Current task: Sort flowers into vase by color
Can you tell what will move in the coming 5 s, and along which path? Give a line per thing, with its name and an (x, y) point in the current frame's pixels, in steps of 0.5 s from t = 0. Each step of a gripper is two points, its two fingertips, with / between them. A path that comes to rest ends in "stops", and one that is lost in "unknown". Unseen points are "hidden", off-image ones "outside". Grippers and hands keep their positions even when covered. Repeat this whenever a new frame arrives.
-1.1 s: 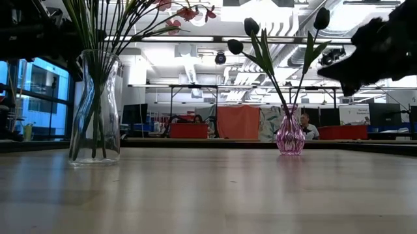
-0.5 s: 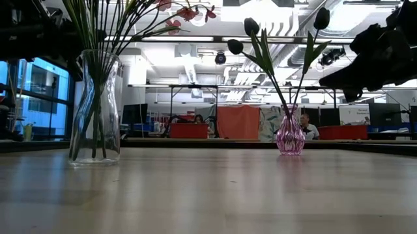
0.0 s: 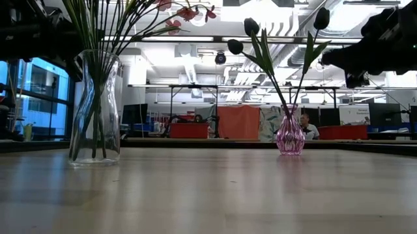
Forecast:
robot's left gripper: (102, 35)/(102, 35) (102, 35)/(102, 35) (100, 46)/(100, 46) (99, 51)/(99, 51) stops

